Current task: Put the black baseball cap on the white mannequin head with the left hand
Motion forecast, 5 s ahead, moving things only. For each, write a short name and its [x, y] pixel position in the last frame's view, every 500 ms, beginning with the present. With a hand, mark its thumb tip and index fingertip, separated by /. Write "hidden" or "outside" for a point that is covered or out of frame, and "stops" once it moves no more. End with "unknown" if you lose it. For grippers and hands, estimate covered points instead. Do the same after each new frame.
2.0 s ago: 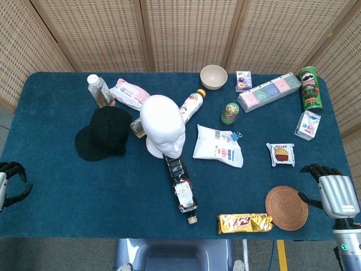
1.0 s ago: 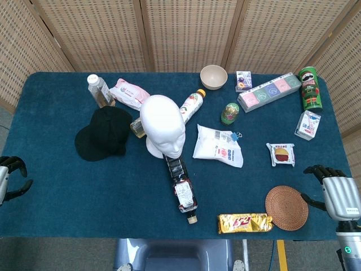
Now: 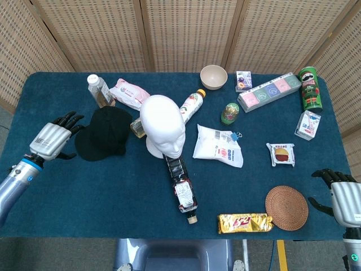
black baseball cap: [104, 134] [104, 134] [101, 139] [99, 135] [100, 135] [107, 141] [110, 145] [111, 148] stops
left robot hand: [76, 154]/[84, 128] [97, 141]/[108, 120] [99, 137]/[105, 121] [97, 128]/[101, 115] [97, 124]/[98, 112] [104, 129]/[103, 115] [108, 143]/[107, 113] [105, 144]/[109, 108] [94, 151]/[99, 122] [79, 163]/[82, 150] [82, 175]/[82, 164]
right robot hand: [309, 198]/[311, 176] [314, 199]/[317, 176] [316, 200]/[320, 177] [317, 200]/[322, 178] [318, 201]/[323, 178] [320, 202]/[325, 180] [322, 202]/[327, 180] [320, 202]/[325, 180] [316, 201]/[321, 178] [314, 201]/[318, 179] [314, 201]/[318, 179]

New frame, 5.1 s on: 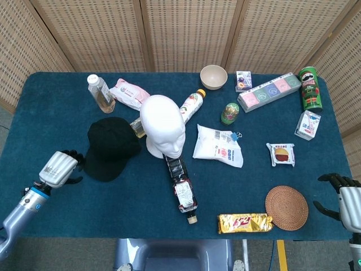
black baseball cap: [111, 148] [111, 148] [111, 148] [112, 147] [115, 143] [121, 130] [123, 123] [123, 115] [118, 97] [114, 72] [147, 55]
left robot hand: [82, 178]/[82, 167] [86, 178]/[85, 166] [90, 179]/[89, 166] [94, 178]/[94, 164] [99, 173]/[99, 157] [107, 159]/[106, 137] [112, 147]/[113, 124] [110, 136]/[108, 118] [105, 116]/[101, 102] [100, 95]/[95, 82] [133, 77]/[129, 63]
right robot hand: [314, 202]/[318, 180] [315, 203]/[319, 180] [318, 204]/[324, 182] [322, 205]/[328, 183] [325, 205]/[332, 183] [329, 205]/[337, 183] [328, 203]/[335, 181] stops

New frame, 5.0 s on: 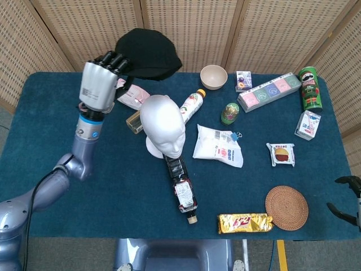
black baseball cap: [147, 55] [175, 75] [170, 88] [165, 101] [161, 112] [159, 117] [158, 120] [156, 123] stops
left robot hand: [133, 77]/[129, 63] [159, 95]/[160, 83] [153, 108]/[155, 97] [145, 122]/[149, 113] [139, 135]/[144, 127] [135, 142]/[140, 134] [133, 146]/[138, 139] [130, 149]/[135, 142] [127, 150]/[135, 138] [118, 153]/[129, 134] [93, 161]/[100, 138]
right robot hand: [327, 203]/[335, 181] [329, 204]/[337, 182] [329, 204]/[337, 182] [328, 204]/[336, 181] [327, 204]/[335, 181] [327, 203]/[335, 181] [326, 204]/[334, 181] [325, 203]/[333, 181] [325, 203]/[333, 181] [324, 202]/[331, 180] [320, 199]/[327, 177]

